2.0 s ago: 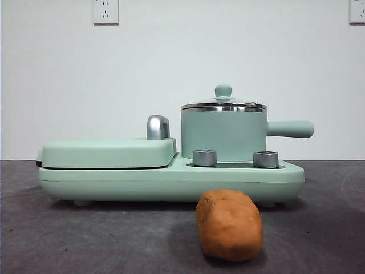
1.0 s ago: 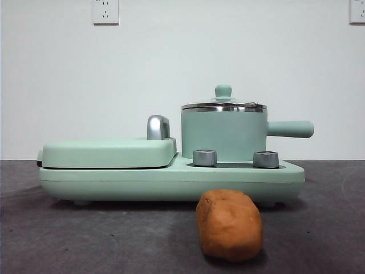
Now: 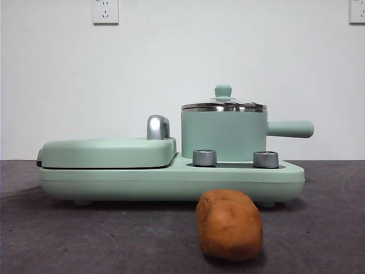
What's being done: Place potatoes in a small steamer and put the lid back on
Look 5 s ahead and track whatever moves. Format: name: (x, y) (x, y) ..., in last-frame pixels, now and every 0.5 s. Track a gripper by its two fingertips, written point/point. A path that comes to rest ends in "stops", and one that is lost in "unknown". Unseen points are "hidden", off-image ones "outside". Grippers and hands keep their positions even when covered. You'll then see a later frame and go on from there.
glass pot lid with green knob: (224, 101) (224, 101) (224, 101) (224, 101) (224, 101) (224, 101) (224, 101) (225, 101) (225, 101) (225, 101) (224, 80)
left gripper: outside outside outside (176, 11)/(212, 0) (191, 38)/(230, 25) (206, 71)/(246, 60) (213, 89)/(251, 81) (218, 90)/(237, 88) (217, 96)/(239, 93) (218, 96)/(233, 94) (216, 71)/(230, 69)

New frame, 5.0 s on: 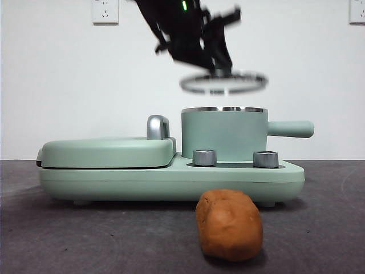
glass pot lid with green knob: (224, 79) (191, 22) (140, 0) (121, 0) hidden (111, 0) (110, 0) (110, 0) (112, 0) (137, 1) (204, 27)
orange-brown potato: (229, 225) (229, 225) (229, 225) (229, 225) (228, 223) (223, 159) (221, 84) (226, 111) hidden hidden hidden
left gripper: (216, 70)/(230, 68) (181, 8)/(197, 5) outside outside outside outside outside outside outside outside (193, 13)/(210, 8)
right gripper: outside outside (298, 4)/(353, 58) (217, 102)/(285, 131) (190, 193)/(256, 192) (202, 160)/(246, 150) (208, 81)/(237, 81) (212, 103)/(242, 105) (204, 92)/(246, 101) (273, 27)/(323, 36) outside

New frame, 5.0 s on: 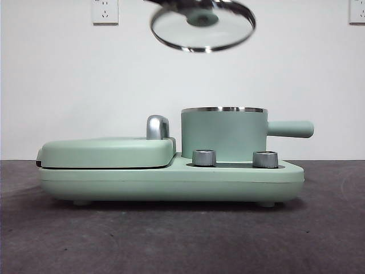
glass pot lid with green knob: (203, 25) (230, 81) (222, 90) (223, 97) (225, 100) stops
left gripper: (192, 10)/(209, 6) (221, 71)/(237, 69) (214, 84)/(229, 81) (216, 92)/(230, 89) (218, 96)/(232, 94) (213, 96)/(244, 92) outside outside outside outside outside

